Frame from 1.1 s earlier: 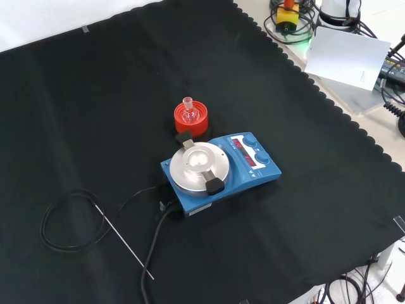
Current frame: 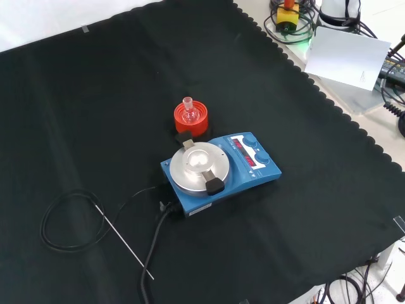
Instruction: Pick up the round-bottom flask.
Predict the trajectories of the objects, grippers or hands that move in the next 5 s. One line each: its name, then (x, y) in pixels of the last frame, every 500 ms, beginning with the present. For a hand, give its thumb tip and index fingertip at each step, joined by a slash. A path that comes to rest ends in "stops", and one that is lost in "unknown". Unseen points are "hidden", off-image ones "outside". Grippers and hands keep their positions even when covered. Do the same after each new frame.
white robot hand: outside outside (201, 4)/(162, 0) (204, 32)/(163, 26) (205, 54)/(166, 50) (204, 67)/(170, 66) (202, 77)/(170, 77) (201, 84)/(170, 85) (200, 90)/(171, 92) (200, 97)/(171, 99) (199, 99)/(170, 101)

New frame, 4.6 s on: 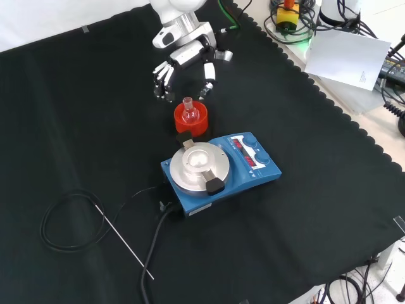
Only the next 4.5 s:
white robot hand: (200, 98)/(171, 100) (199, 100)/(170, 102) (197, 101)/(170, 104) (197, 103)/(172, 106) (197, 105)/(173, 106) (196, 107)/(175, 108) (195, 105)/(176, 106) (195, 106)/(177, 107) stops

